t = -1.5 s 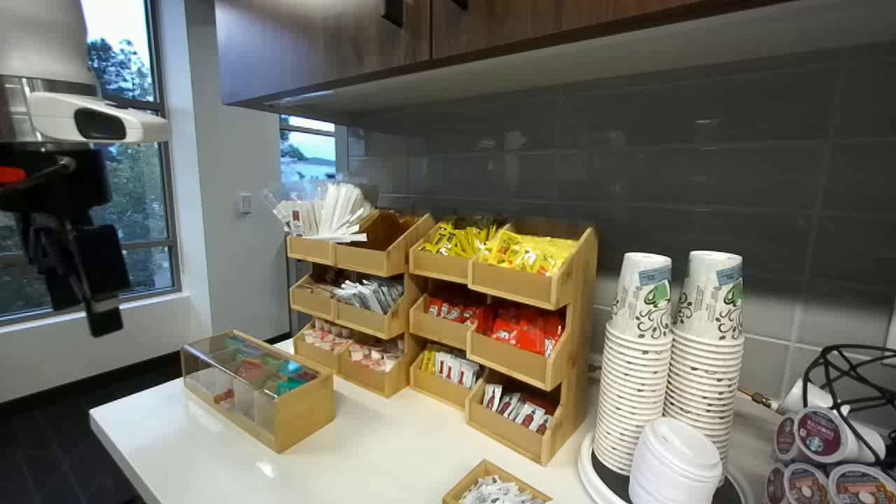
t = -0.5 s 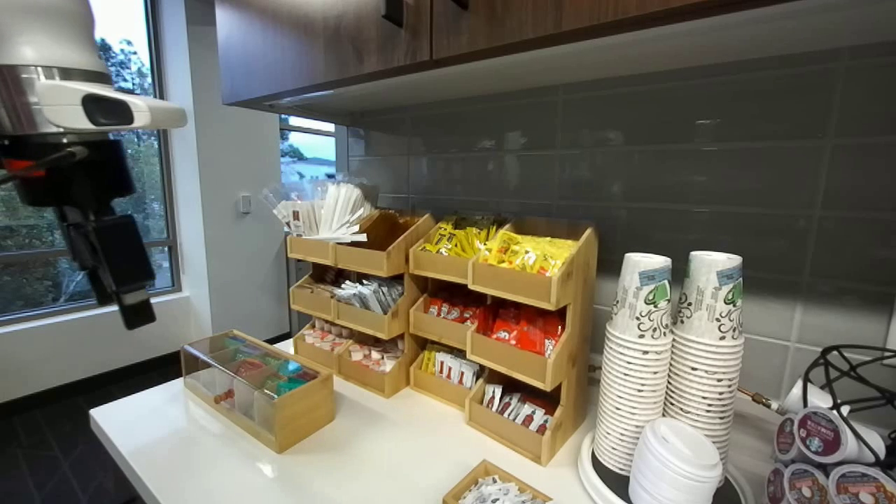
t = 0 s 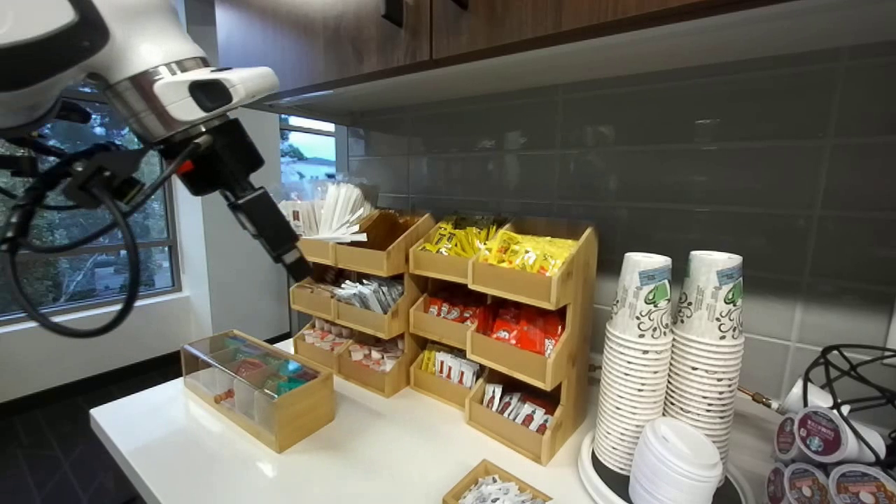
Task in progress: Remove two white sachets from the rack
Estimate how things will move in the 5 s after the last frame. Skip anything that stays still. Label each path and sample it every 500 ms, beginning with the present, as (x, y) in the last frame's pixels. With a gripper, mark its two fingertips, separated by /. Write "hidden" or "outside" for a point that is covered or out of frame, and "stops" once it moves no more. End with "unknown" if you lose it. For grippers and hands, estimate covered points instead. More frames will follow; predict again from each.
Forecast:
gripper: (306, 278)/(285, 263) (353, 262)/(334, 246) (355, 259)/(336, 243) (353, 266)/(336, 244) (354, 280)/(337, 253) (360, 287)/(344, 260) (357, 290)/(341, 263) (349, 299)/(334, 272) (350, 309)/(335, 281) (351, 311)/(336, 284) (353, 313)/(340, 290)

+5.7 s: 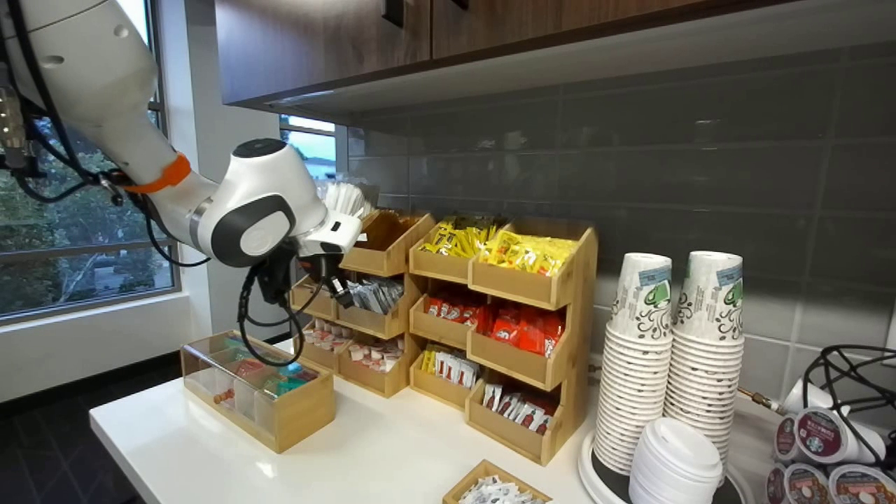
white sachet: (353, 295) (353, 296) (354, 298) (354, 298) (354, 298) (350, 292) (342, 287) (334, 282) (329, 286) (324, 295) (319, 304)
white sachet: (346, 295) (346, 296) (349, 298) (350, 298) (350, 298) (345, 292) (339, 288) (331, 283) (326, 287) (320, 296) (315, 306)
gripper: (350, 305)/(347, 299) (357, 303)/(345, 282) (358, 304)/(345, 283) (355, 298)/(351, 291) (354, 295)/(353, 294) (351, 289)/(351, 289) (346, 278)/(345, 277) (334, 266)/(334, 266) (328, 264)/(328, 263) (328, 264)/(328, 263) (319, 277)/(319, 276)

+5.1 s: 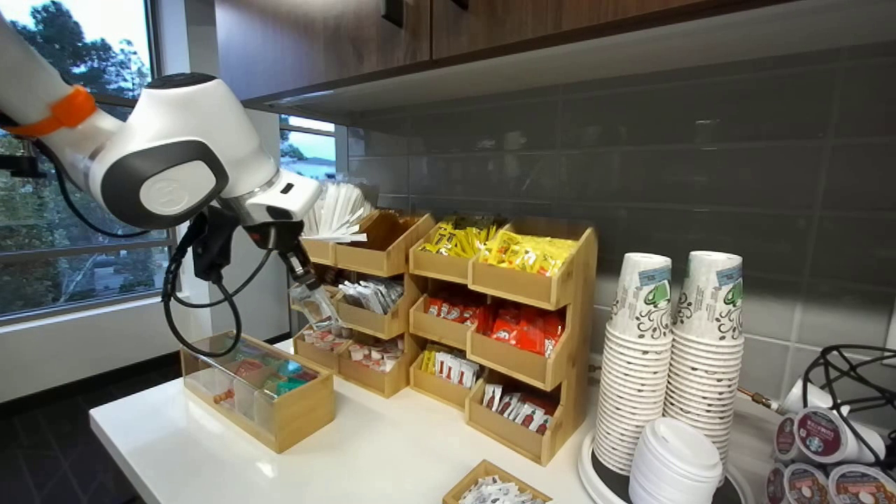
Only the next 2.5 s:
white sachet: (318, 307) (319, 352) (321, 398) (322, 442) (341, 468) (344, 472)
white sachet: (314, 308) (315, 353) (315, 399) (316, 442) (315, 484) (315, 490)
gripper: (316, 286)/(316, 286) (323, 333)/(323, 332) (327, 376)/(327, 375) (321, 415)/(321, 414) (326, 446)/(327, 421) (327, 458)/(330, 406)

